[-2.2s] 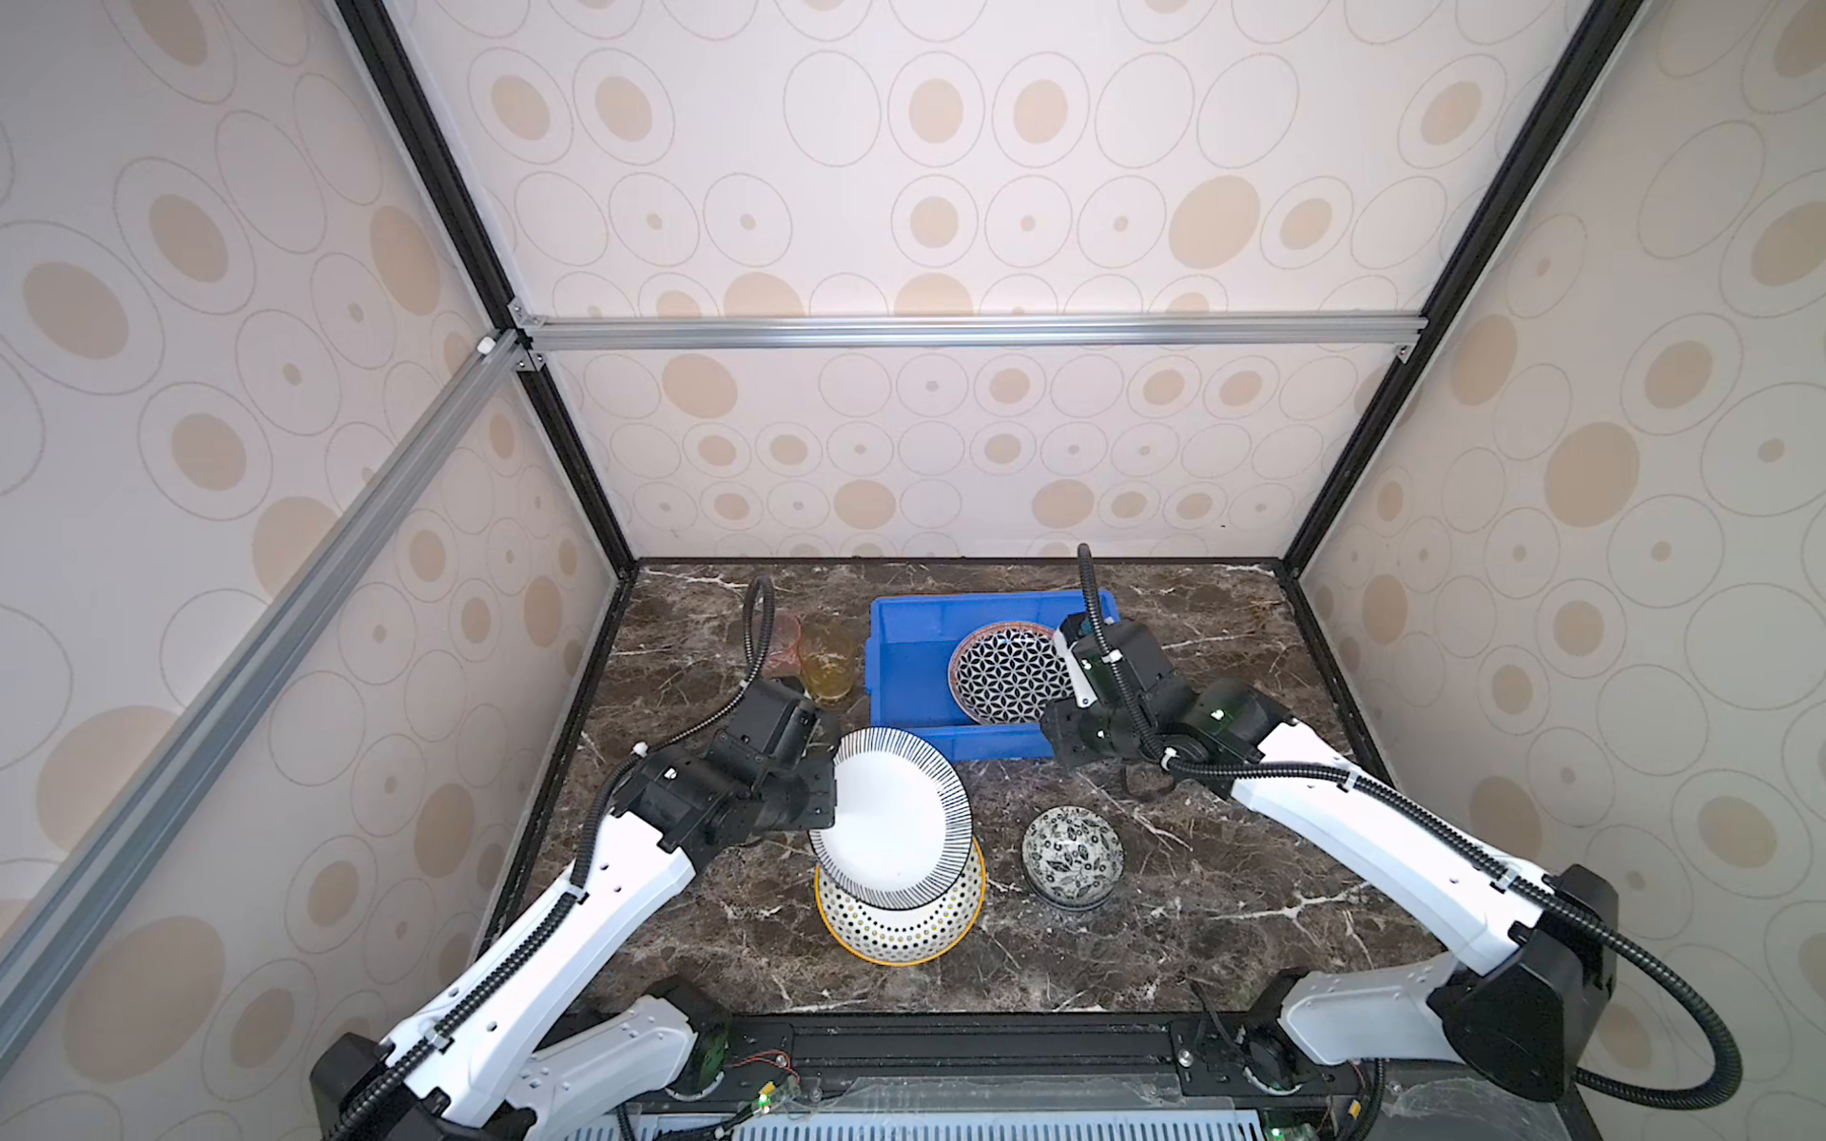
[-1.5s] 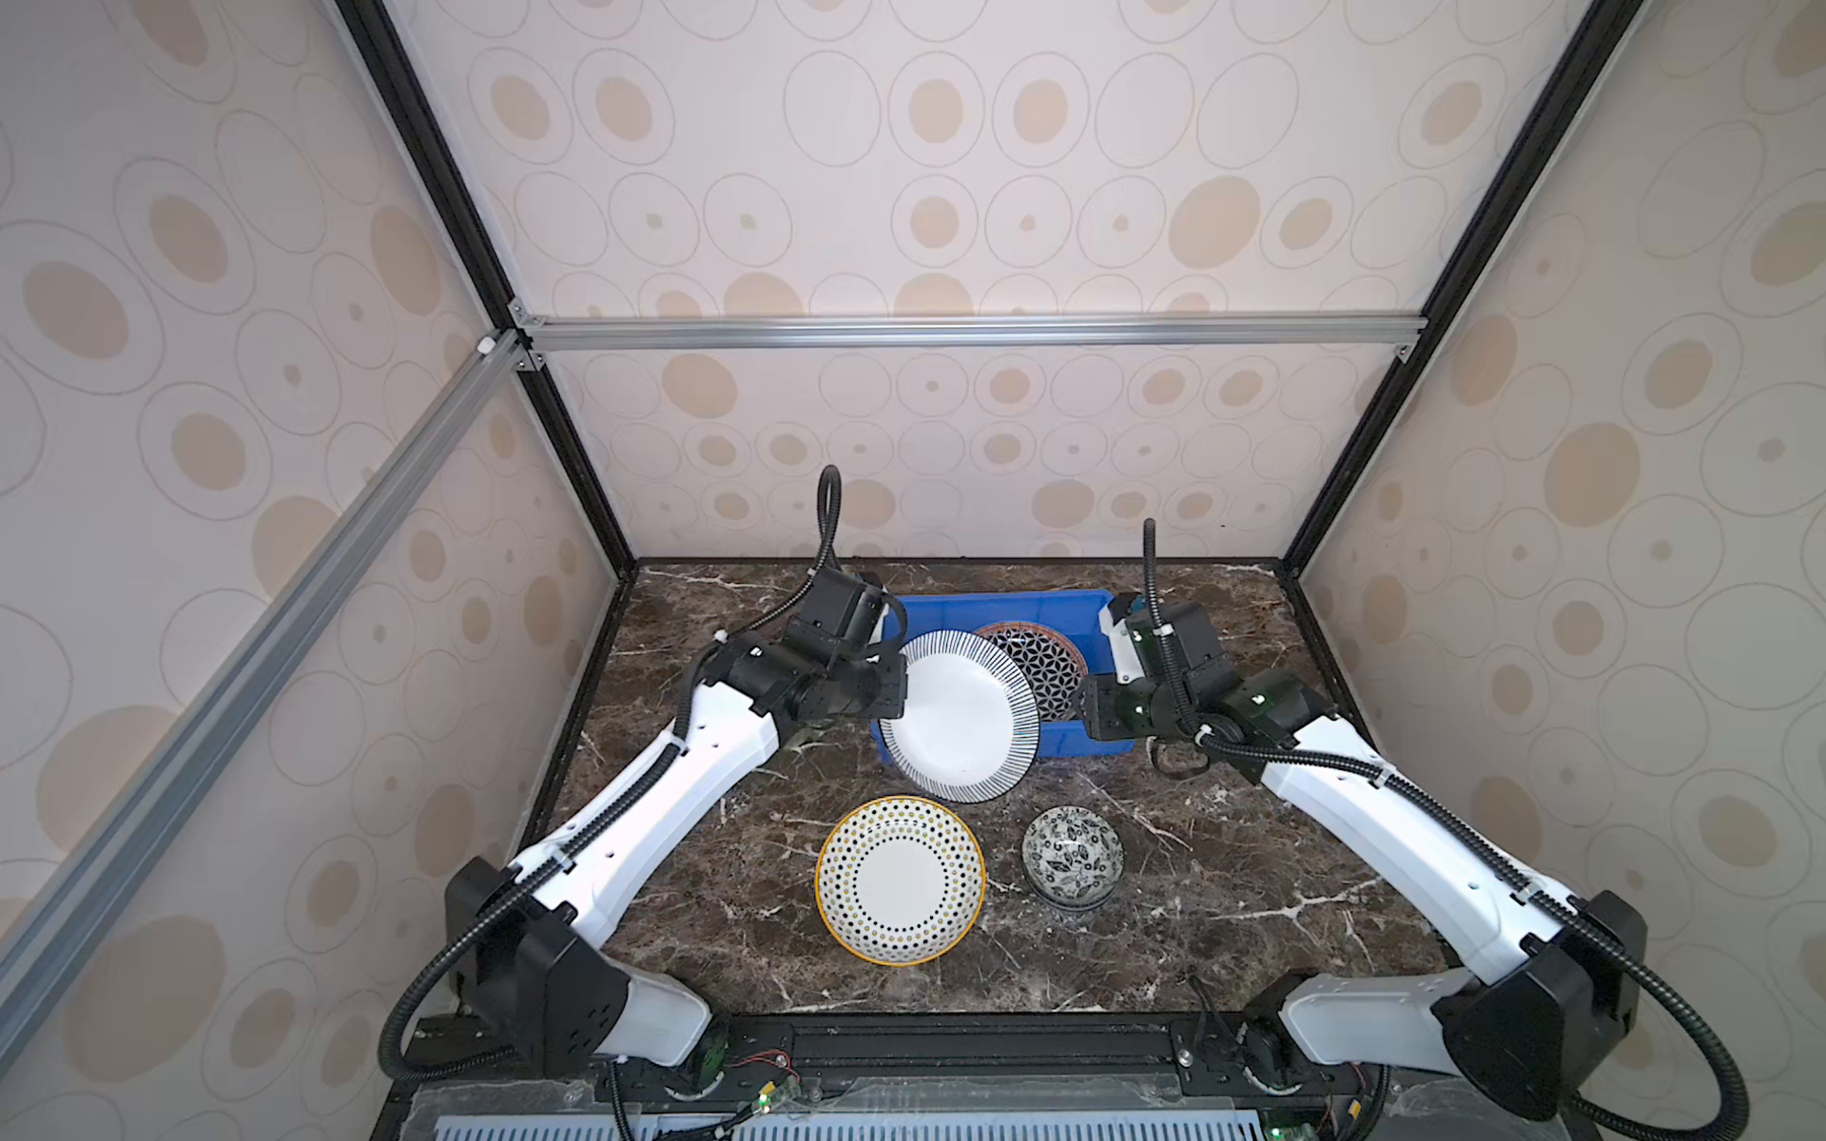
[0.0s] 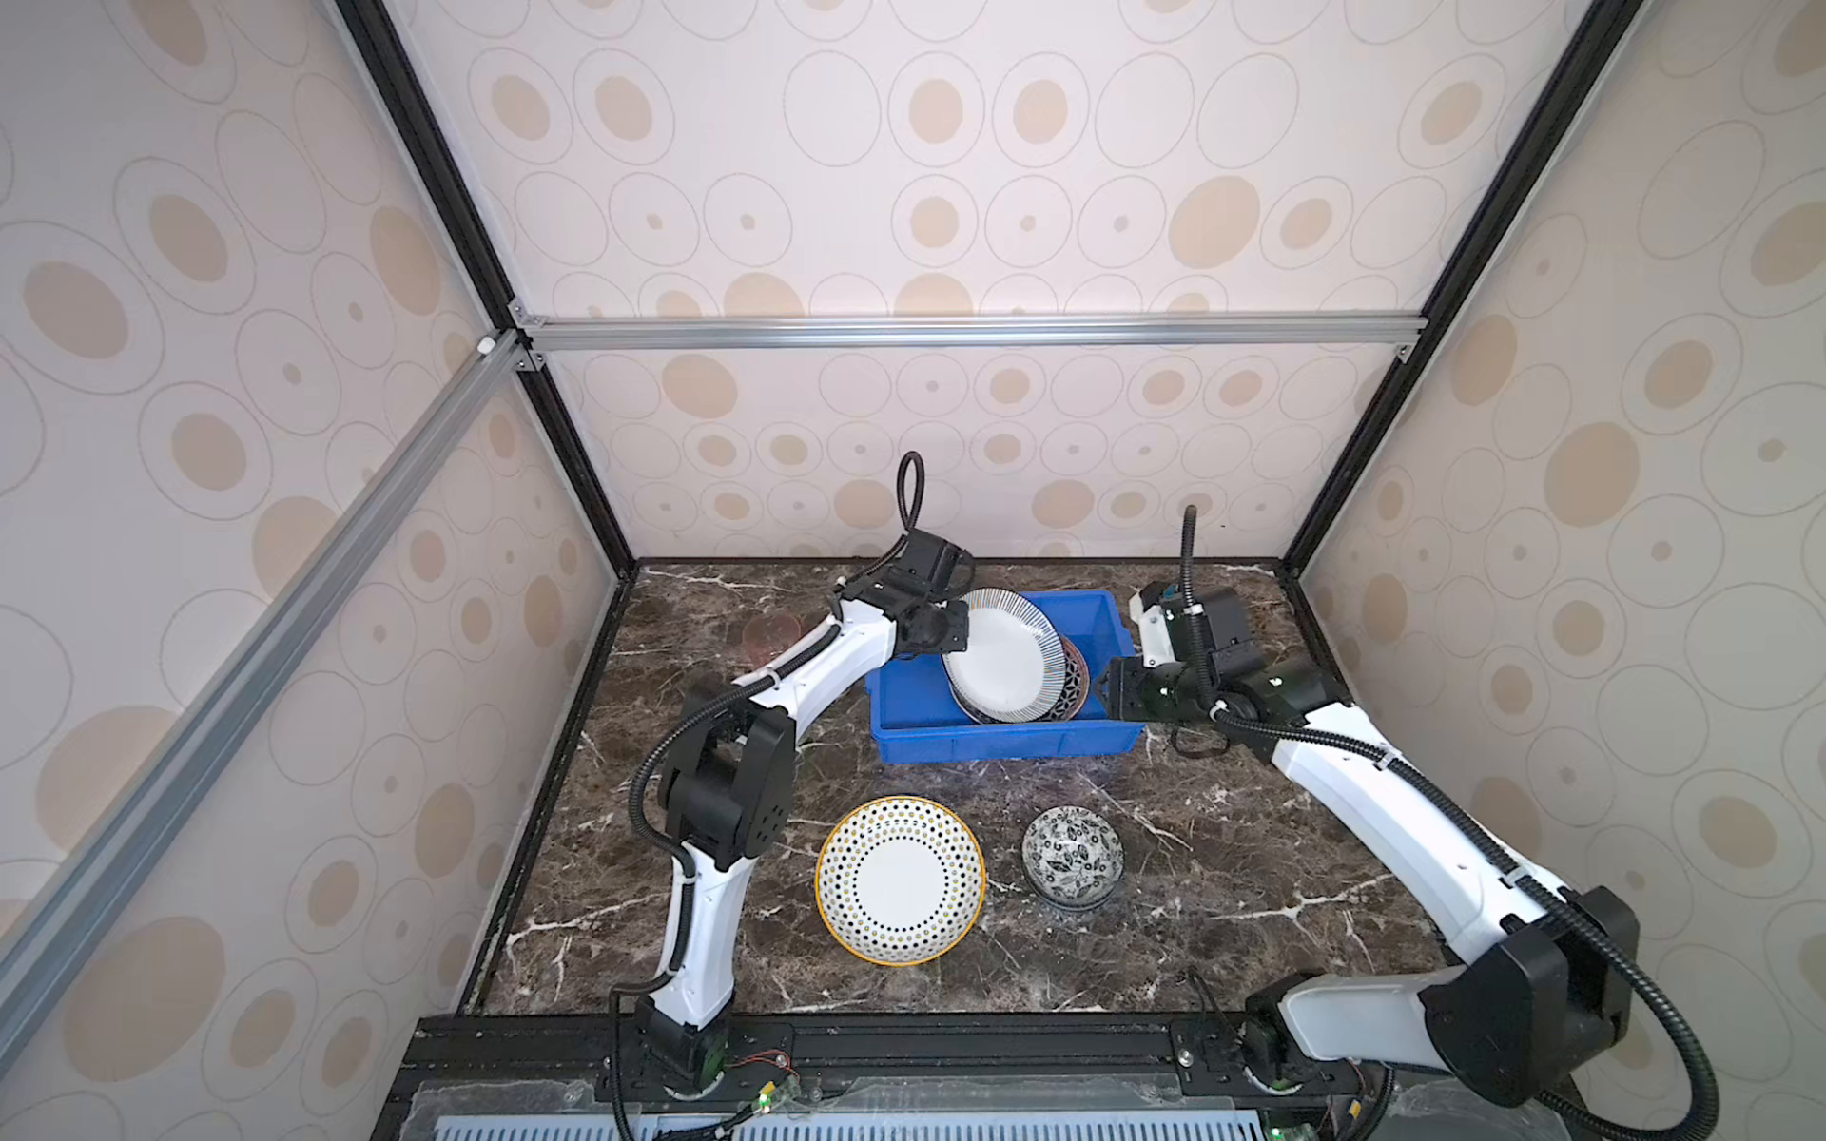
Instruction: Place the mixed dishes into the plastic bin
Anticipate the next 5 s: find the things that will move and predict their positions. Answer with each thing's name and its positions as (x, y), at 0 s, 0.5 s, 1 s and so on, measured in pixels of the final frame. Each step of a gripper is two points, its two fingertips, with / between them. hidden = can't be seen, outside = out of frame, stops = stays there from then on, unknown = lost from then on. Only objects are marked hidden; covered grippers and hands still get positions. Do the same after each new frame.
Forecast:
robot's left gripper: (946, 631)/(949, 630) (949, 639)/(952, 639) (951, 642)/(955, 642) (955, 652)/(959, 651) (956, 655)/(960, 655) (960, 660)/(963, 659) (957, 670)/(962, 669) (953, 681)/(963, 679) (952, 683)/(963, 681) (940, 655)/(954, 654) (888, 684)/(904, 684)
robot's right gripper: (1096, 686)/(1128, 688) (1092, 688)/(1125, 690) (1089, 689)/(1121, 691) (1085, 693)/(1118, 695) (1074, 699)/(1106, 702) (1073, 699)/(1106, 702) (1070, 700)/(1103, 704) (1068, 701)/(1101, 705) (1065, 703)/(1099, 708) (1055, 709)/(1088, 713) (1038, 721)/(1072, 722)

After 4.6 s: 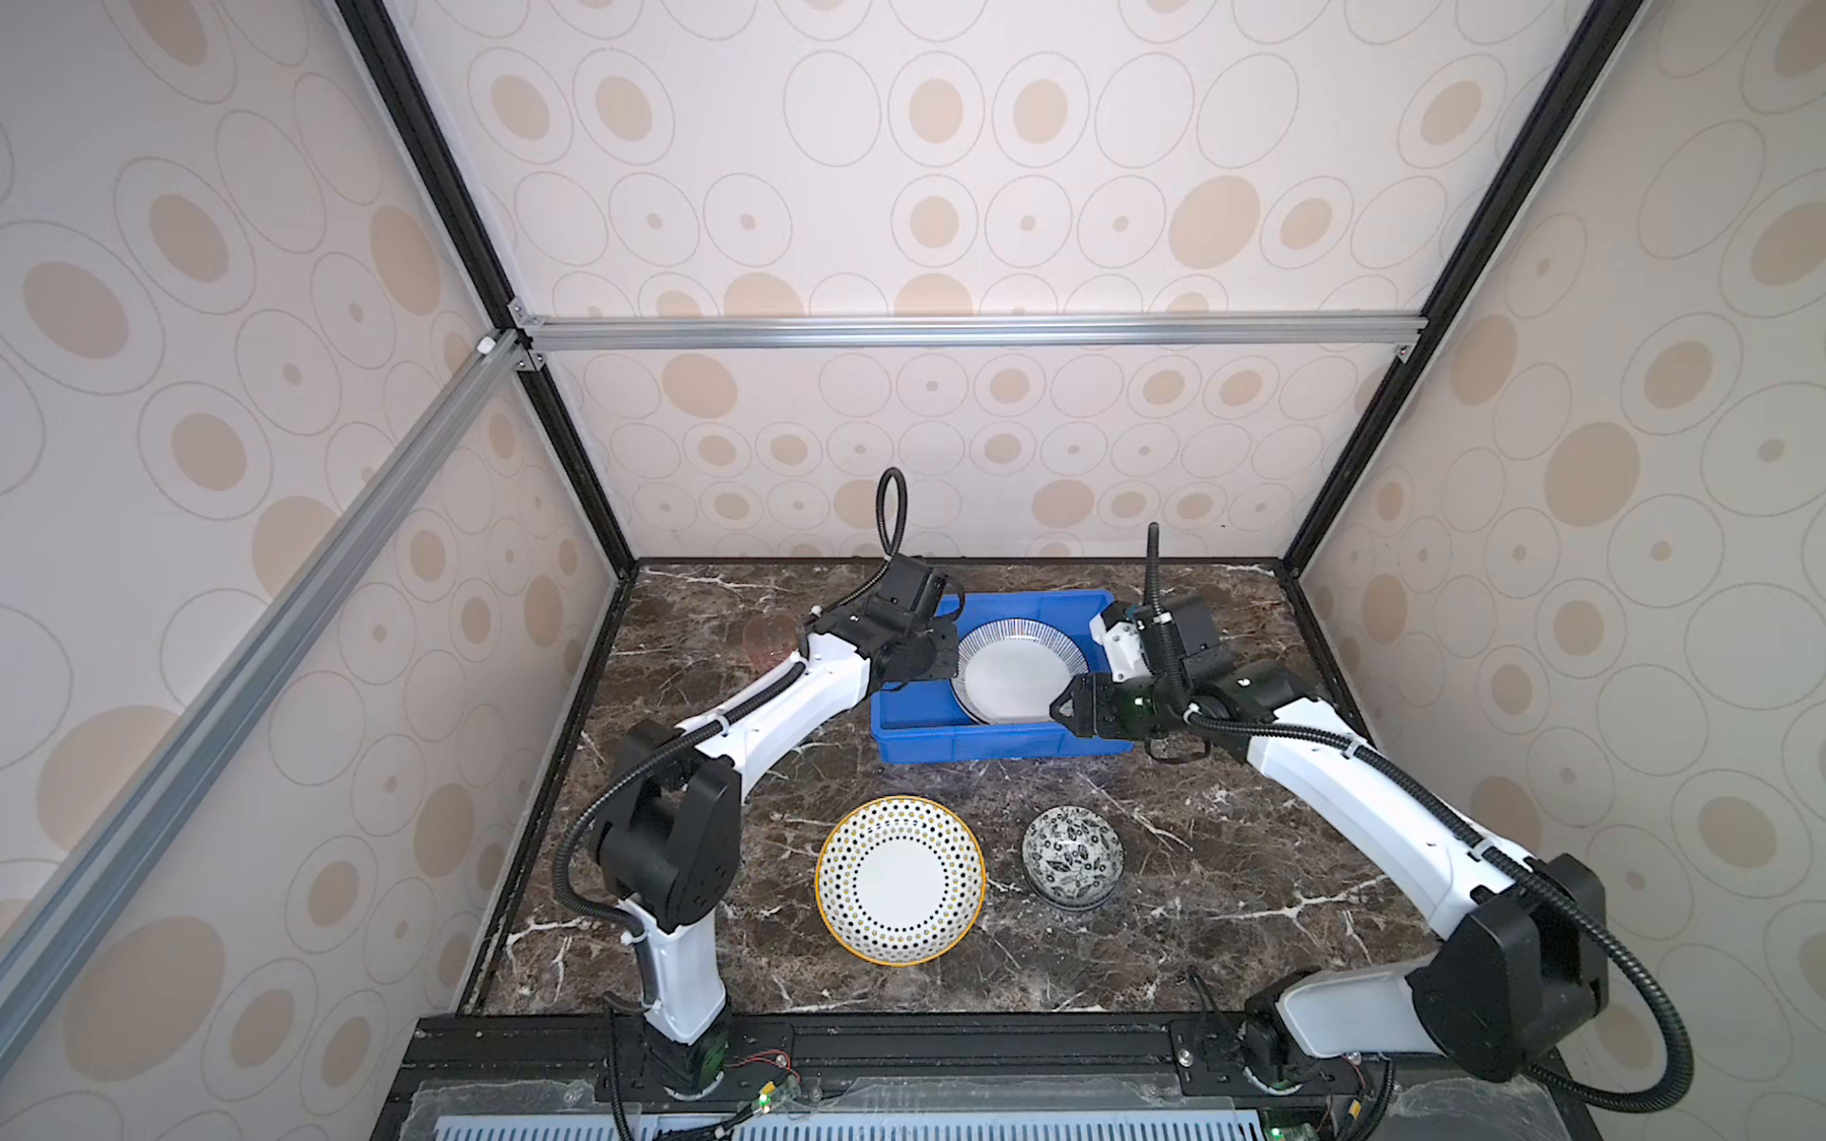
robot's left gripper: (933, 656)/(946, 655) (877, 691)/(893, 691) (840, 748)/(856, 747) (819, 784)/(836, 782) (805, 831)/(824, 828) (795, 865)/(818, 860) (798, 886)/(823, 879) (808, 907)/(833, 899) (824, 901)/(836, 897) (839, 891)/(843, 889) (833, 884)/(835, 883)
robot's right gripper: (1051, 711)/(1086, 714) (1035, 723)/(1069, 724) (1015, 739)/(1050, 737) (989, 769)/(1021, 762) (982, 781)/(1014, 772) (980, 777)/(1012, 769) (978, 769)/(1010, 760) (983, 766)/(1016, 756) stops

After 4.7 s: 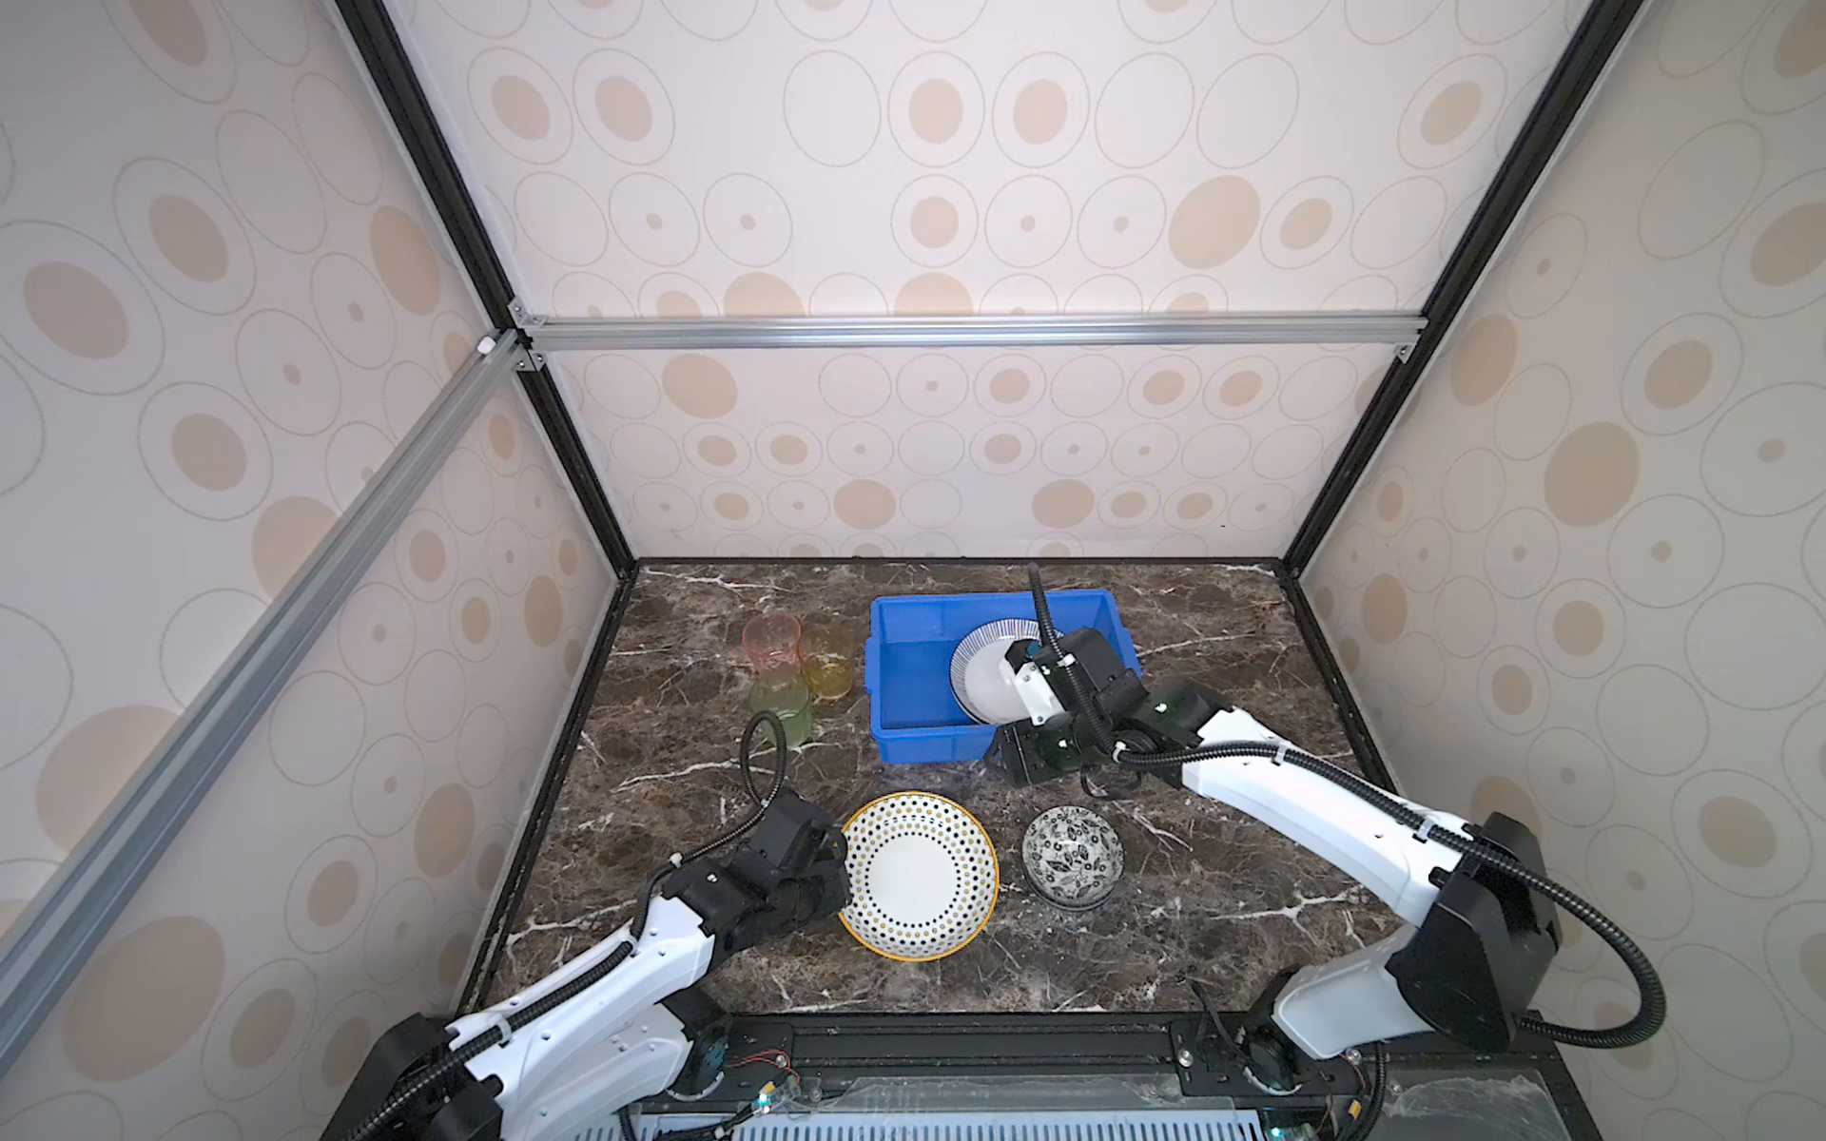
dotted plate with yellow rim: (913, 876) (900, 874) (887, 873) (878, 875) (874, 871) (881, 857) (895, 832) (923, 792) (964, 745) (1003, 703) (1021, 663)
robot's left gripper: (839, 888)/(843, 887) (827, 879)/(829, 878) (813, 874)/(817, 873) (803, 873)/(806, 872) (803, 861)/(805, 861) (809, 840)/(812, 840) (821, 814)/(824, 814) (855, 770)/(858, 770) (896, 725)/(898, 725) (938, 679)/(940, 679) (954, 639)/(957, 639)
robot's right gripper: (986, 761)/(1020, 752) (992, 757)/(1026, 747) (999, 750)/(1034, 741) (1007, 742)/(1046, 732) (1019, 739)/(1061, 730) (1047, 719)/(1091, 714) (1056, 715)/(1101, 712) (1069, 706)/(1114, 705) (1096, 696)/(1142, 698) (1122, 691)/(1170, 695) (1126, 690)/(1175, 693)

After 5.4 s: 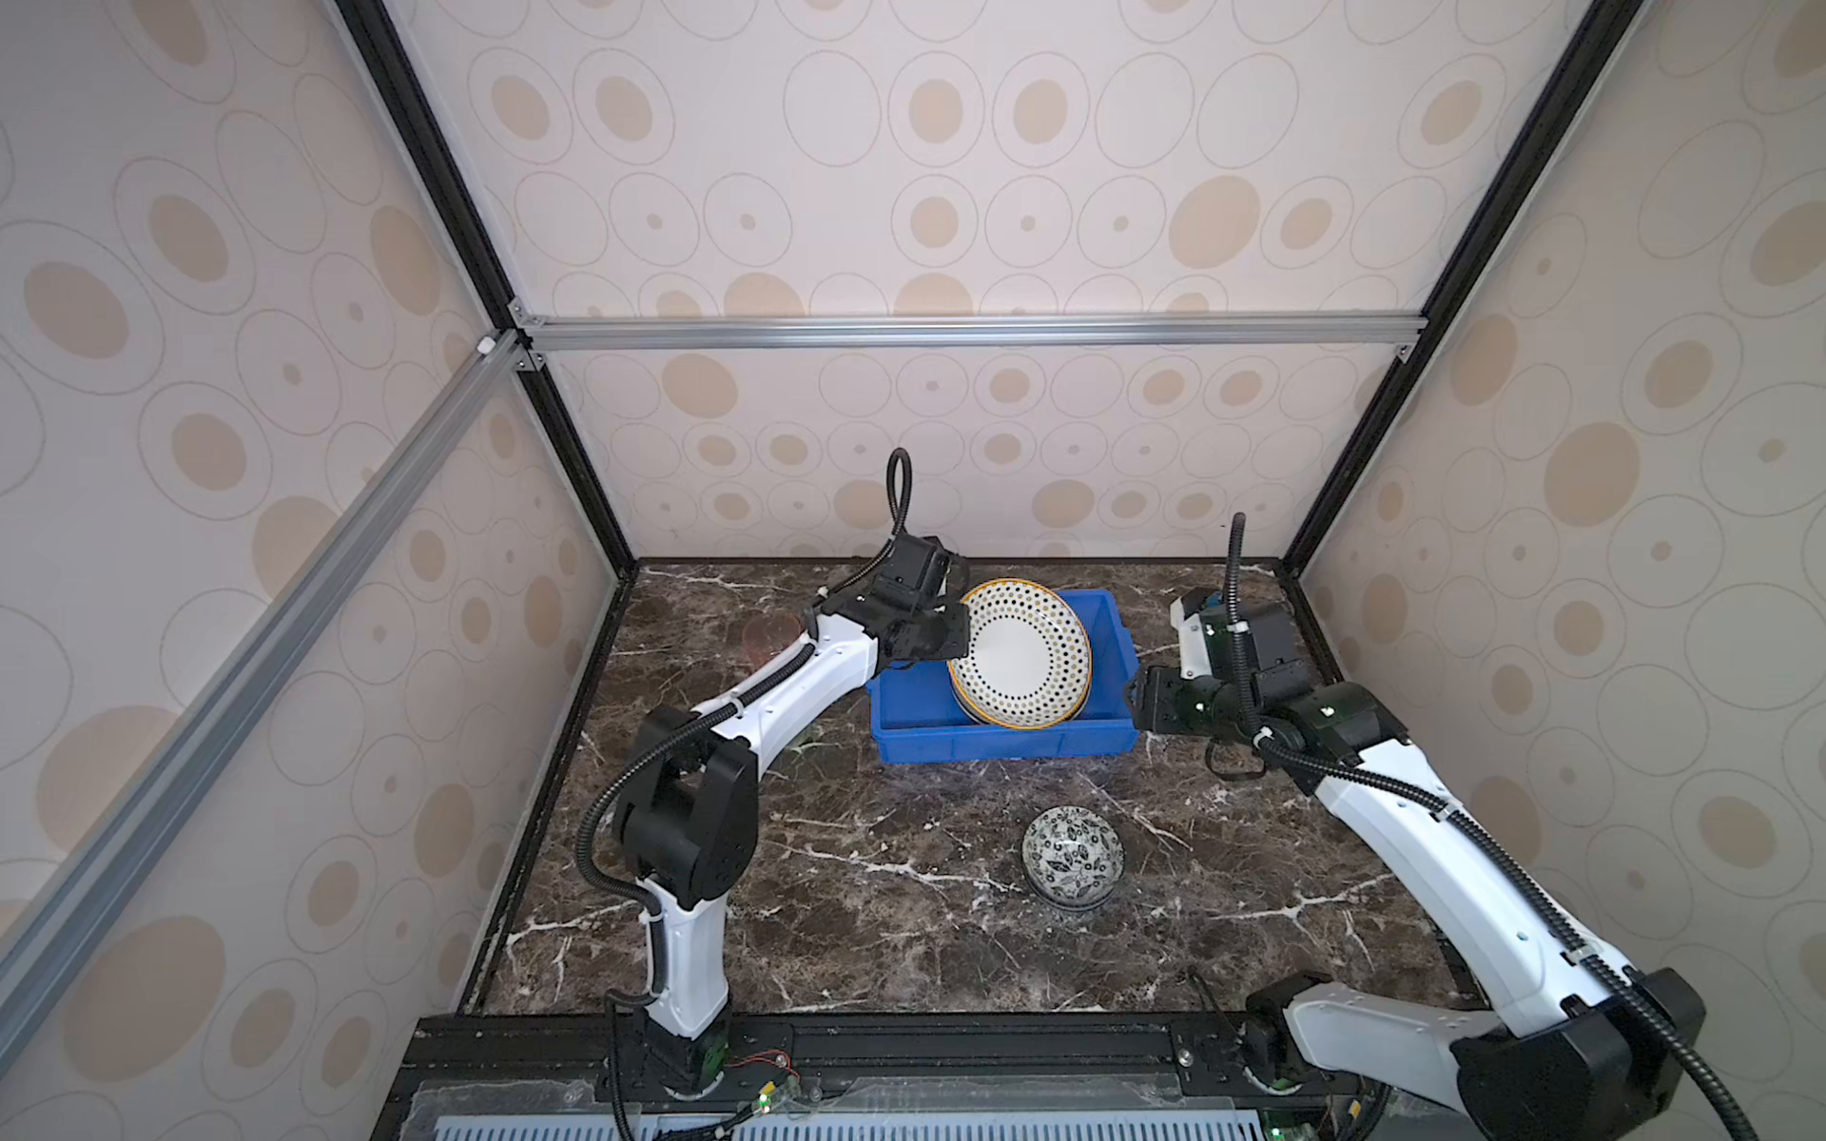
robot's left gripper: (954, 634)/(957, 634) (954, 635)/(956, 634) (955, 642)/(957, 642) (956, 650)/(958, 650) (956, 653)/(959, 653) (957, 658)/(960, 657) (960, 662)/(961, 662) (964, 667)/(968, 666) (966, 676)/(973, 675) stops
robot's right gripper: (1126, 691)/(1174, 694) (1121, 693)/(1168, 696) (1113, 695)/(1160, 699) (1111, 697)/(1156, 700) (1108, 697)/(1154, 701) (1107, 700)/(1152, 704) (1106, 700)/(1150, 704) (1103, 706)/(1148, 710) (1104, 710)/(1148, 715) stops

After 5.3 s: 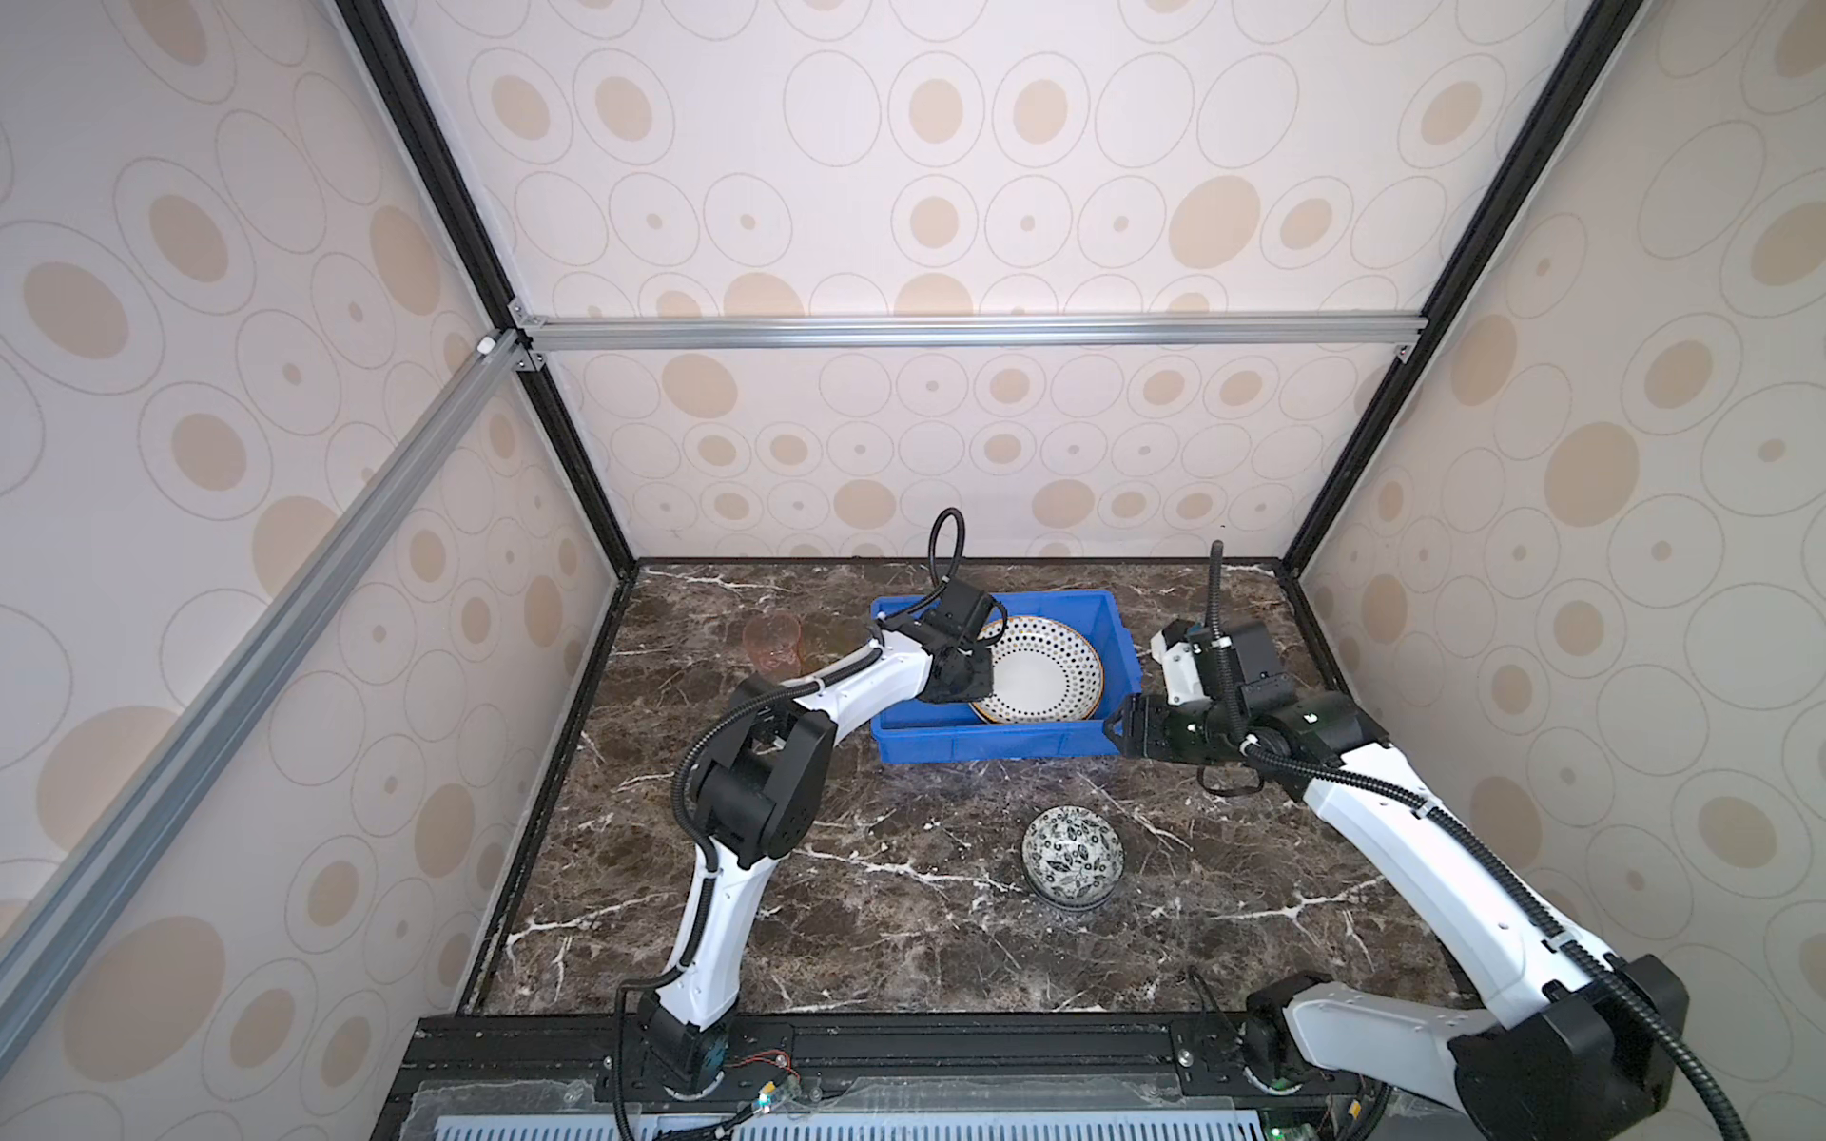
robot's left gripper: (965, 687)/(979, 686) (966, 665)/(982, 665) (953, 663)/(970, 664) (921, 696)/(939, 698) (906, 715)/(925, 717) (903, 721)/(923, 723) stops
robot's right gripper: (1106, 727)/(1150, 733) (1102, 733)/(1145, 741) (1100, 737)/(1143, 744) (1099, 754)/(1142, 762) (1098, 786)/(1140, 791) (1105, 818)/(1146, 821) (1100, 832)/(1136, 834) (1100, 839)/(1131, 839) stops

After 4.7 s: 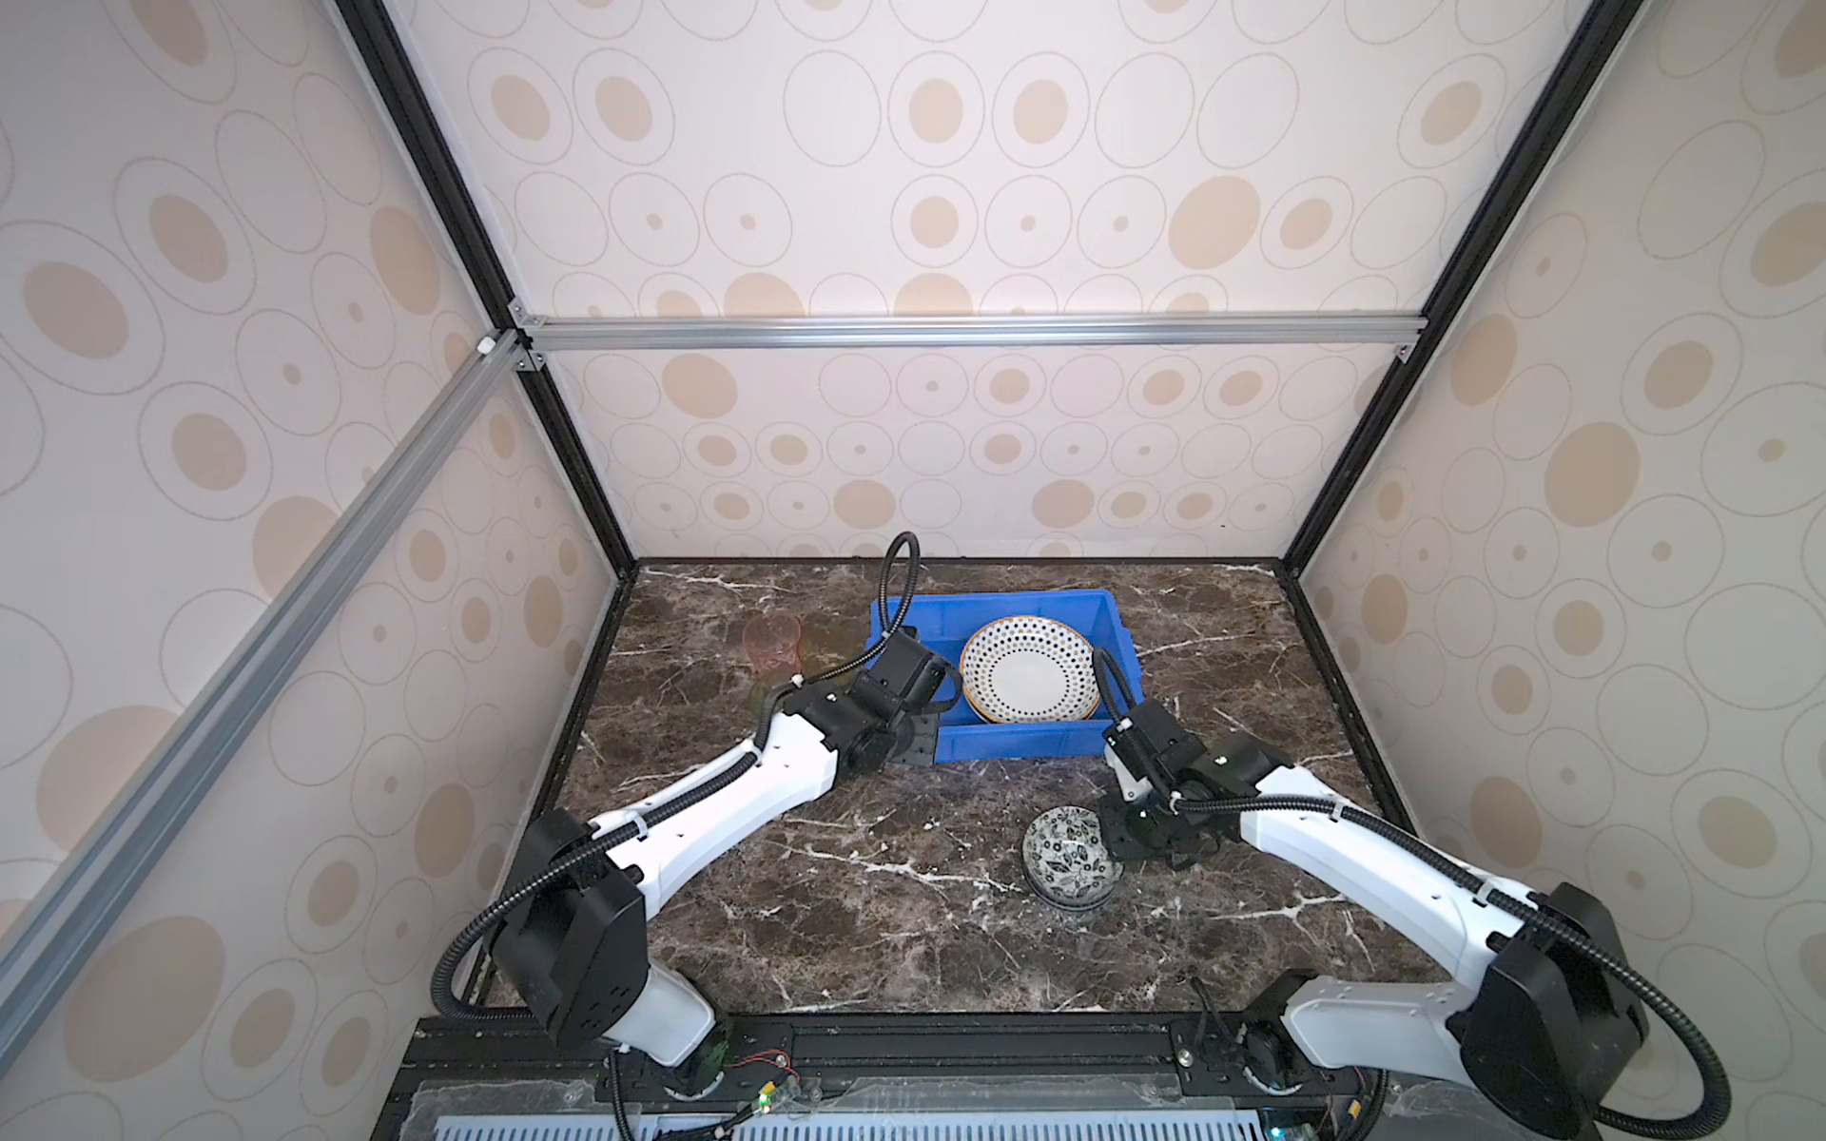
black and white floral bowl: (1073, 853) (1070, 850) (1070, 853) (1067, 839) (1060, 807) (1050, 761) (1049, 712) (1048, 667) (1042, 650) stops
robot's left gripper: (897, 727)/(917, 730) (893, 732)/(913, 735) (891, 734)/(911, 737) (887, 730)/(908, 732) (883, 726)/(904, 728) (877, 727)/(898, 729) (865, 719)/(887, 721) stops
robot's right gripper: (1112, 845)/(1120, 844) (1113, 841)/(1117, 840) (1114, 840)/(1117, 840) (1110, 828)/(1113, 827) (1106, 799)/(1109, 799) (1096, 749)/(1099, 749) (1093, 707)/(1096, 707) (1093, 669)/(1096, 670) (1081, 656)/(1084, 657) stops

